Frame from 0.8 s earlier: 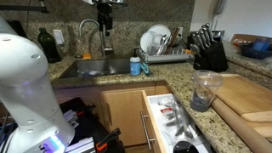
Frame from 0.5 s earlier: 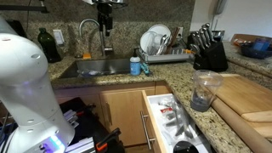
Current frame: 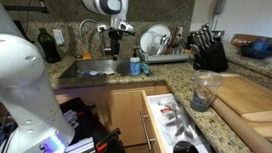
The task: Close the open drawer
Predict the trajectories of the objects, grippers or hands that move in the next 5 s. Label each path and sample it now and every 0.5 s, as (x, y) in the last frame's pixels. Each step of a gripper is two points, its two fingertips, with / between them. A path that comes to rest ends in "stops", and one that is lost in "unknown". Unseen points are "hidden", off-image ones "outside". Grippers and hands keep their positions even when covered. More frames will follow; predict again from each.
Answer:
wooden drawer with metal handle: (172, 125) (172, 125) (172, 125) (172, 125) (172, 125) (172, 125) (172, 125) (177, 125) (183, 125) (186, 125) (186, 125)
gripper: (115, 60)/(112, 55) (118, 66)/(117, 61) (120, 84)/(123, 79) (117, 89)/(122, 84) (124, 105)/(131, 98) (129, 105)/(135, 98) (134, 106)/(141, 98) (135, 106)/(143, 99) (150, 100)/(157, 91) (152, 99)/(159, 89) (148, 105)/(154, 96)

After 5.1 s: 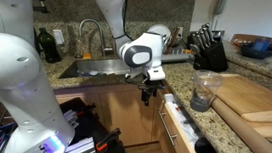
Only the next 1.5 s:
wooden drawer with metal handle: (186, 125) (186, 125) (193, 125) (199, 124)
gripper: (148, 105)/(154, 96) (149, 105)/(157, 96) (157, 105)/(165, 97) (161, 107)/(169, 97)

